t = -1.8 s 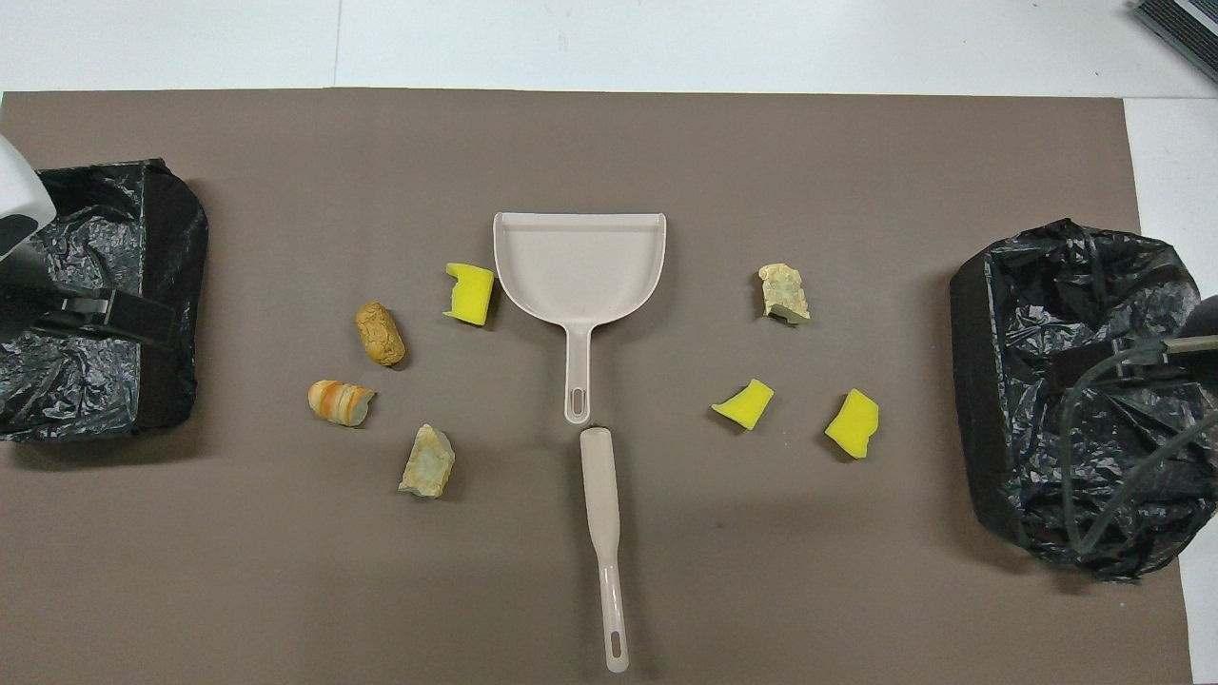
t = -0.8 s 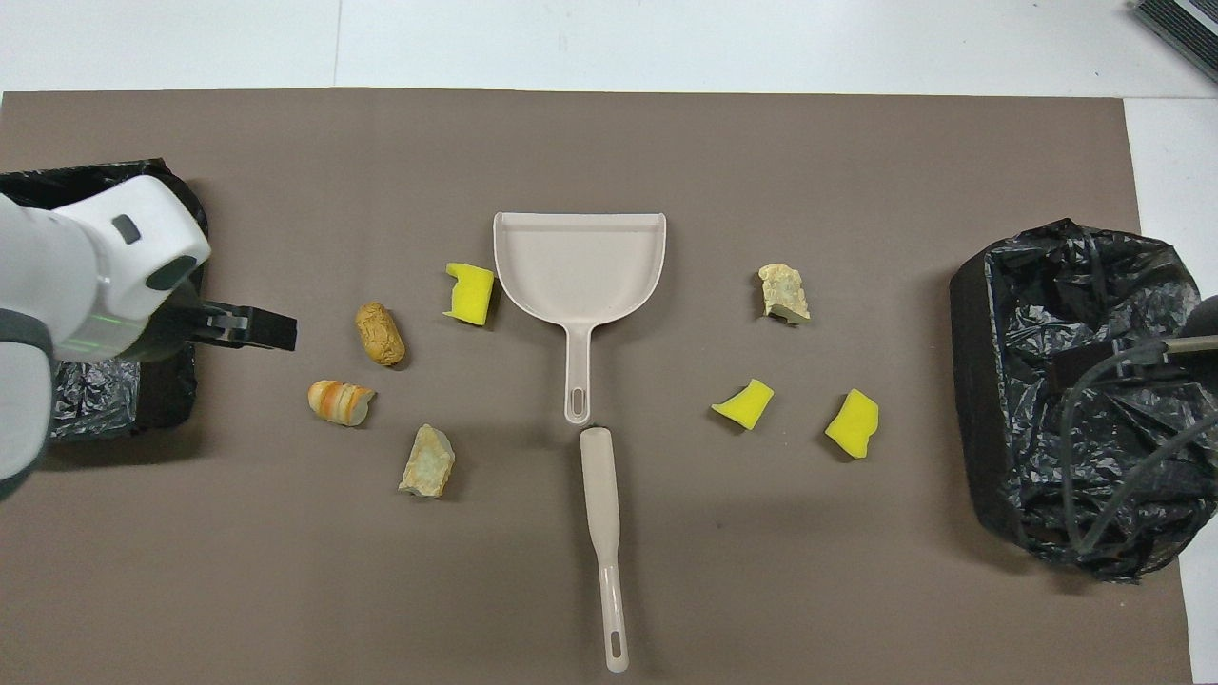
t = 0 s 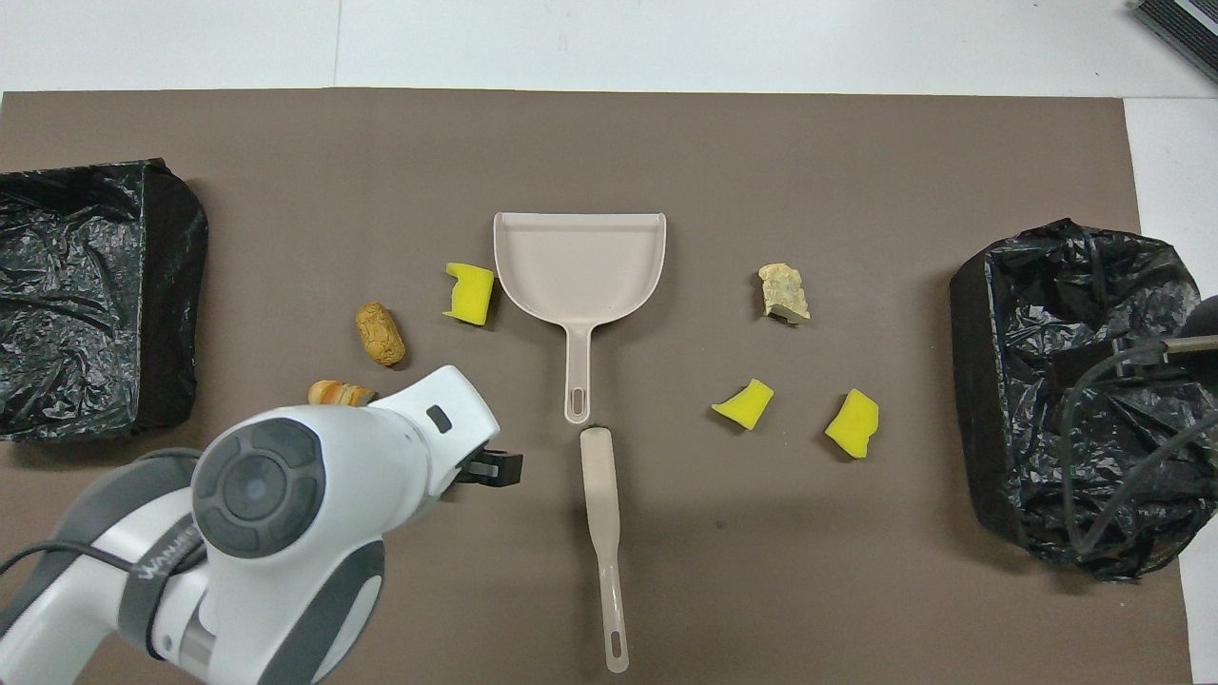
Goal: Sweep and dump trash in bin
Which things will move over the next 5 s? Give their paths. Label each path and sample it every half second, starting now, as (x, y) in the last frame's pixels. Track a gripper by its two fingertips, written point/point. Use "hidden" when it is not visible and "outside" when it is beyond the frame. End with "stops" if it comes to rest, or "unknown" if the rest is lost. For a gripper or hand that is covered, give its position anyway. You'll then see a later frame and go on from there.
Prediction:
beige dustpan: (579, 293) (579, 293) (579, 293) (579, 293) (579, 293) (579, 293) (579, 293) (579, 293) (587, 292) (628, 283) (714, 276)
beige hand brush: (605, 542) (605, 542) (605, 542) (608, 545) (610, 547) (607, 544) (603, 542) (601, 542) (599, 542) (589, 545) (496, 510)
robot's left gripper: (501, 458)/(421, 447) (603, 549)/(528, 536) (649, 588)/(579, 576) (626, 588)/(606, 586) (618, 591)/(598, 589) (616, 584)/(596, 583) (621, 577)/(580, 575) (616, 578)/(582, 575) (616, 579)/(580, 576) (599, 584)/(580, 583) (520, 557)/(498, 560)
robot's right gripper: (1157, 372)/(1053, 377) (1157, 372)/(1053, 377) (1151, 366)/(1046, 372) (1044, 334)/(945, 335) (858, 282)/(770, 275) (721, 295)/(641, 281) (614, 325)/(542, 310) (610, 359)/(544, 351) (595, 358)/(569, 355) (643, 345)/(618, 346) (805, 333)/(780, 345)

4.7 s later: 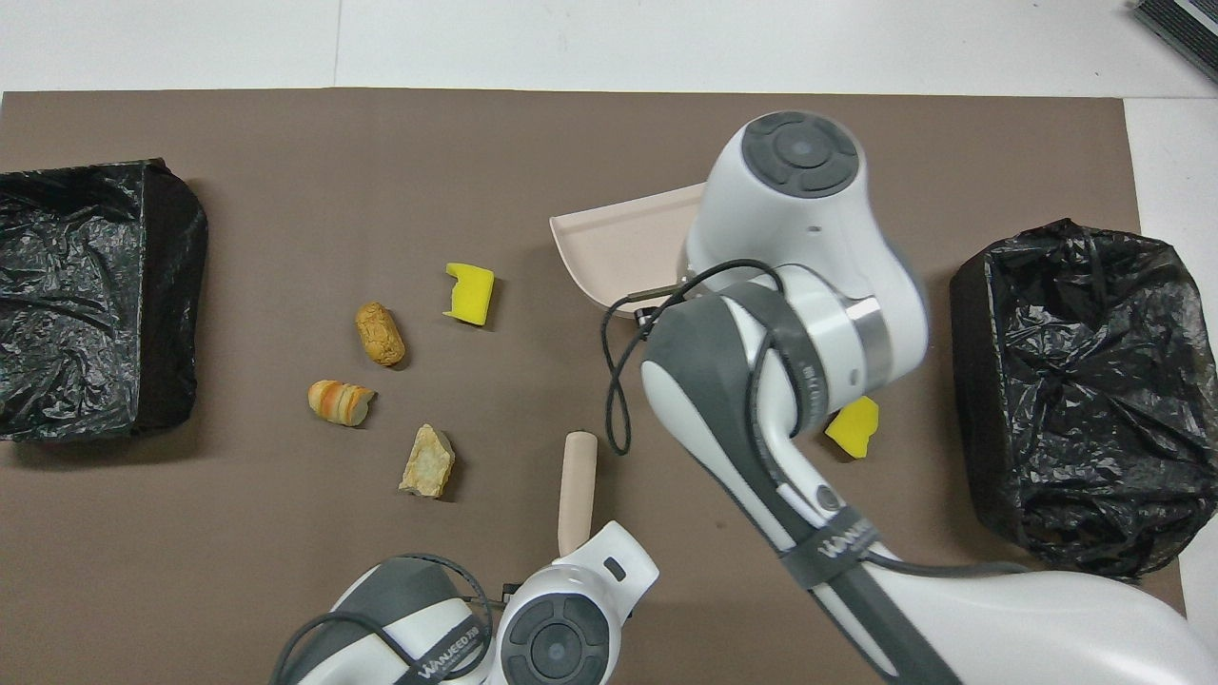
beige dustpan: (653, 276) (751, 276) (734, 314) (702, 357) (682, 389) (675, 394) stops
beige hand brush: (573, 550) (450, 487) (293, 416) (297, 397) (338, 381) (425, 391) (499, 423) (493, 443) (466, 460) (410, 466) (427, 476)
notched yellow sponge piece: (470, 293) (470, 293) (470, 293) (470, 293) (472, 292) (495, 289) (553, 288) stops
brown oval nugget: (381, 333) (381, 333) (381, 333) (381, 333) (394, 335) (470, 350) (557, 374) (599, 379) (632, 381) stops
orange striped bread piece: (341, 401) (341, 401) (341, 401) (350, 400) (362, 401) hidden hidden hidden (367, 405) hidden hidden
robot's left gripper: (582, 589)/(562, 588) (470, 520)/(448, 525) (314, 448)/(292, 454) (287, 433)/(267, 437) (343, 414)/(324, 413) (426, 425)/(408, 423) (538, 465)/(519, 462) (591, 488)/(571, 488) (495, 482)/(476, 492) (410, 490)/(394, 506) (433, 534)/(416, 548)
robot's right gripper: (696, 342)/(670, 346) (835, 334)/(812, 351) (827, 324)/(821, 349) (767, 350)/(769, 375) (760, 371)/(760, 396) (753, 382)/(751, 406) stops

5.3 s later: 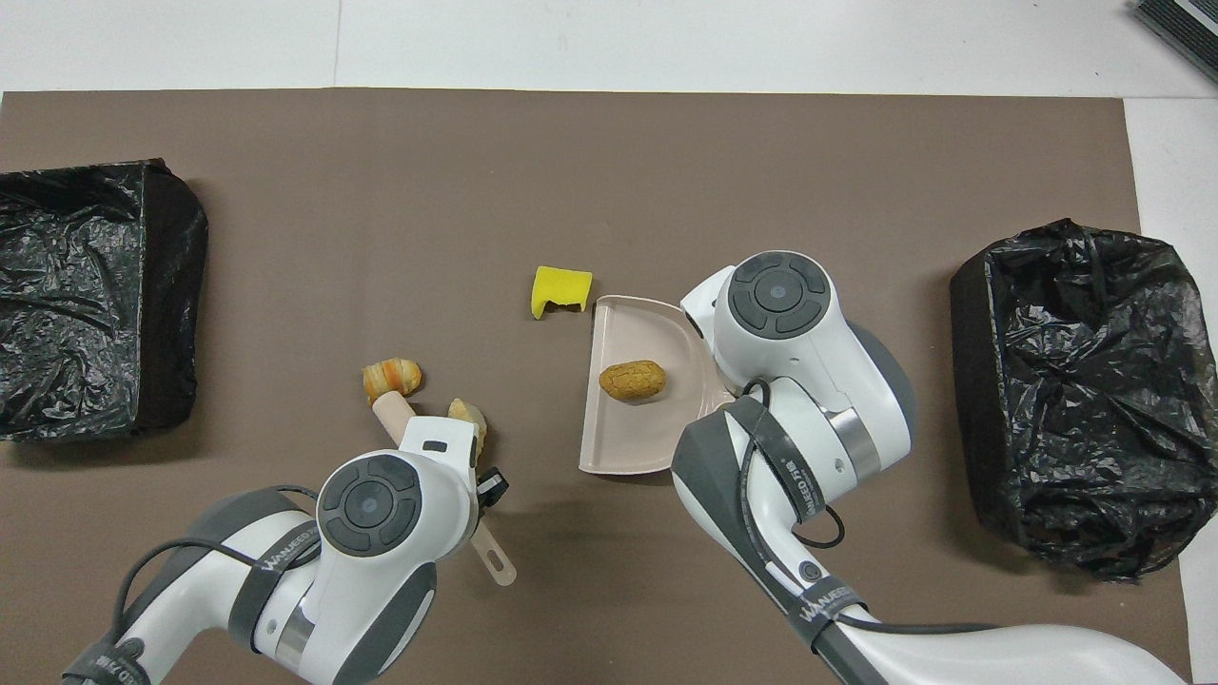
beige hand brush: (440, 483) (551, 454) (480, 430) (395, 407) (371, 409) (473, 422) (577, 433) (575, 404) (504, 332) (465, 286) (509, 355)
notched yellow sponge piece: (560, 289) (560, 289) (560, 289) (560, 289) (560, 289) (560, 289) (560, 289) (560, 289) (560, 289) (560, 289) (594, 326)
brown oval nugget: (632, 379) (632, 379) (632, 379) (632, 379) (632, 379) (632, 379) (662, 371) (674, 367) stops
orange striped bread piece: (392, 379) (399, 364) hidden hidden (413, 361) (506, 358) (573, 353) (586, 349) (586, 348) (586, 348) (606, 376)
pale tan chunk: (464, 428) (557, 382) (558, 386) (550, 393) (544, 398) (567, 400) (621, 401) (635, 405) (634, 407) (634, 407) (643, 420)
robot's left gripper: (476, 506)/(460, 519) (585, 478)/(567, 488) (533, 480)/(513, 487) (396, 428)/(376, 435) (386, 441)/(367, 445) (481, 456)/(462, 457) (609, 470)/(589, 469) (599, 456)/(579, 454) (490, 380)/(471, 374) (453, 318)/(436, 311) (514, 378)/(499, 367)

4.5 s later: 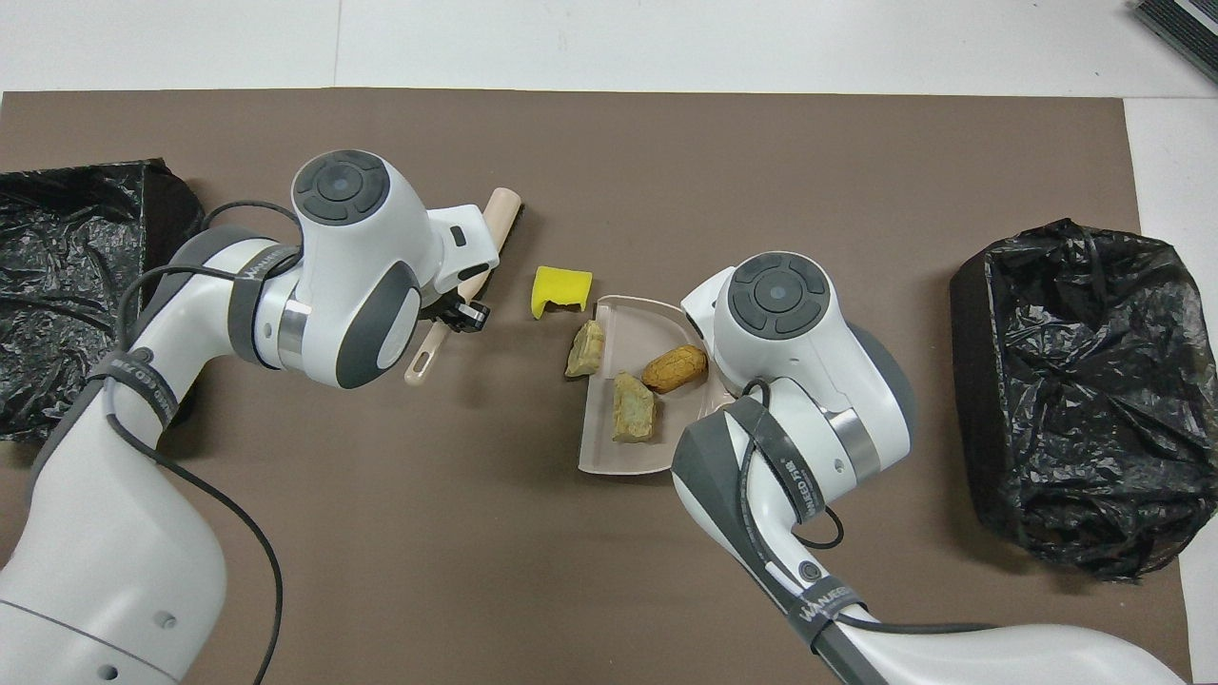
beige dustpan: (672, 388) (672, 388) (672, 388) (672, 388) (672, 387) (675, 379) (691, 345) (835, 313) (1072, 355) (1161, 346) (1154, 359)
beige hand brush: (464, 284) (513, 361) (554, 425) (553, 431) (501, 403) (486, 417) (449, 394) (469, 407) (554, 510) (590, 556) (597, 568)
notched yellow sponge piece: (560, 289) (597, 329) (629, 364) (636, 379) (624, 387) (627, 375) (645, 341) (787, 307) (1039, 346) (1133, 336) (1116, 354)
brown oval nugget: (674, 367) (675, 368) (677, 370) (684, 374) (685, 378) (690, 368) (710, 335) (856, 305) (1100, 341) (1195, 322) (1181, 338)
orange striped bread piece: (586, 348) (608, 378) (626, 404) (627, 420) (603, 446) (606, 438) (624, 406) (772, 383) (1028, 433) (1121, 424) (1109, 440)
pale tan chunk: (634, 407) (643, 421) (653, 433) (657, 435) (644, 433) (648, 423) (666, 390) (814, 362) (1069, 402) (1168, 390) (1160, 406)
robot's left gripper: (456, 320)/(439, 313) (518, 386)/(503, 376) (553, 468)/(536, 458) (548, 463)/(529, 457) (507, 435)/(486, 434) (496, 457)/(476, 457) (454, 431)/(433, 434) (482, 439)/(462, 442) (580, 547)/(560, 550) (611, 601)/(591, 604) (614, 592)/(568, 600)
robot's right gripper: (749, 383)/(746, 407) (749, 384)/(746, 408) (750, 386)/(747, 409) (750, 385)/(747, 409) (750, 385)/(747, 409) (759, 375)/(757, 398) (782, 345)/(780, 369) (936, 319)/(935, 346) (1199, 344)/(1205, 372) outside outside

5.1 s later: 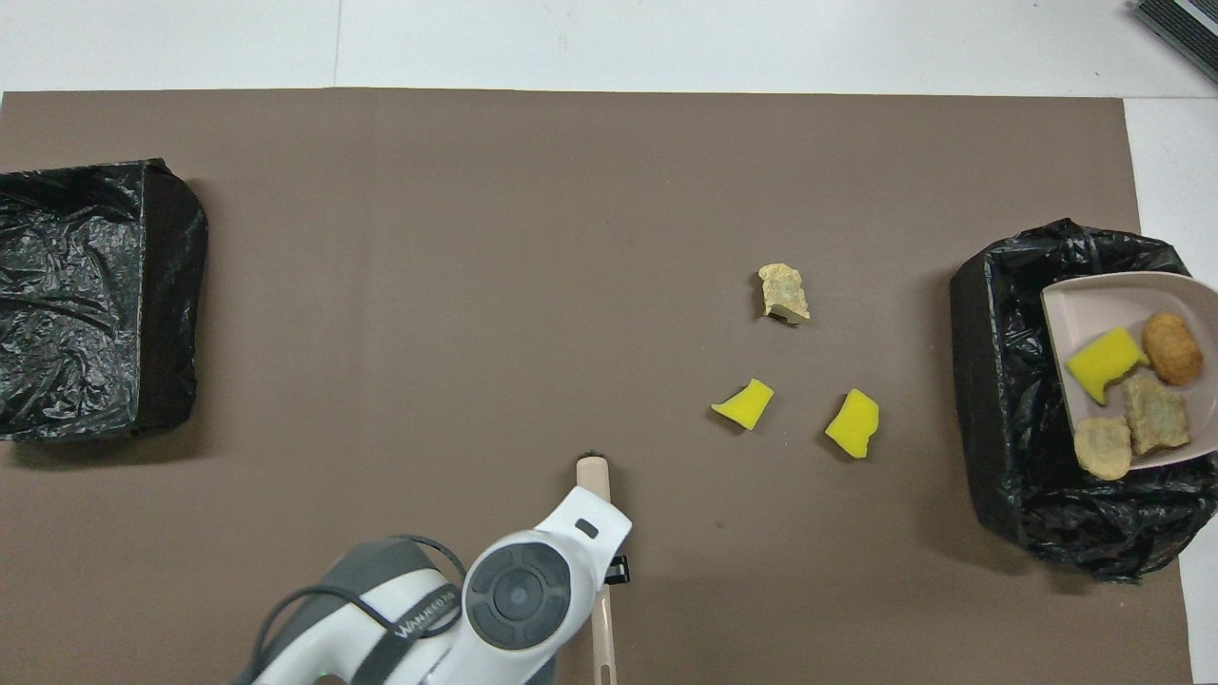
beige dustpan: (1148, 365) (1184, 356) (1194, 333) (1100, 268) (1068, 257) (1068, 257) (1055, 244) (870, 261) (687, 281) (610, 300) (574, 304)
notched yellow sponge piece: (1106, 362) (1058, 378) (1030, 389) (1030, 392) (1030, 392) (1030, 392) (1030, 392) hidden (1030, 392) stops
brown oval nugget: (1172, 346) (1092, 340) (1039, 341) hidden hidden hidden (1018, 337) hidden (1018, 337) stops
orange striped bread piece: (1102, 447) (1069, 452) (1049, 455) (1049, 455) (1049, 455) (1049, 455) (1049, 455) hidden (1049, 455) stops
pale tan chunk: (1153, 413) (1104, 419) (1073, 422) (1073, 422) (1073, 422) (1073, 422) (1073, 422) hidden (1073, 422) stops
robot's left gripper: (604, 571)/(542, 582) (451, 458)/(374, 461) (299, 391)/(216, 385) (162, 365)/(57, 354) (154, 340)/(49, 328) stops
robot's right gripper: outside outside outside outside (1216, 292)/(1196, 324) (1216, 292)/(1196, 325) (1201, 298)/(1178, 328) (949, 336)/(920, 352) (737, 366)/(710, 374) (654, 373)/(628, 376) (584, 370)/(560, 371)

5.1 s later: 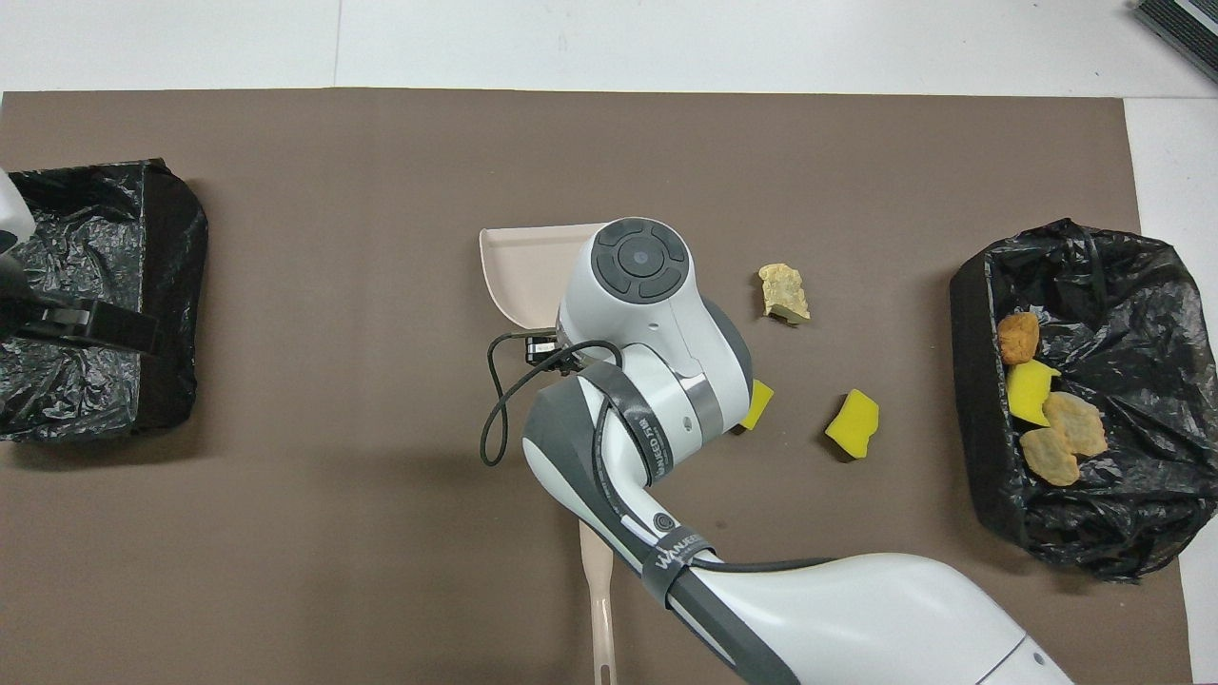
beige hand brush: (598, 569) (598, 569) (598, 569) (598, 569) (598, 569) (598, 569) (599, 569) (616, 566) (719, 528) (848, 467) (908, 426)
robot's left gripper: (148, 340)/(44, 329) (148, 340)/(44, 329) (150, 340)/(46, 329) (170, 321)/(70, 310) (255, 273)/(167, 269) (347, 238)/(267, 234) (345, 226)/(265, 223) (343, 227)/(263, 224) (366, 237)/(288, 236) (487, 248)/(411, 251) (612, 350)/(540, 350)
robot's right gripper: (588, 368)/(563, 368) (595, 359)/(570, 358) (611, 357)/(560, 358) (666, 411)/(582, 418) (679, 565)/(601, 576) (651, 625)/(575, 636) (626, 630)/(576, 636) (624, 631)/(603, 633) (724, 622)/(700, 623) (890, 516)/(867, 518) (948, 483)/(926, 485)

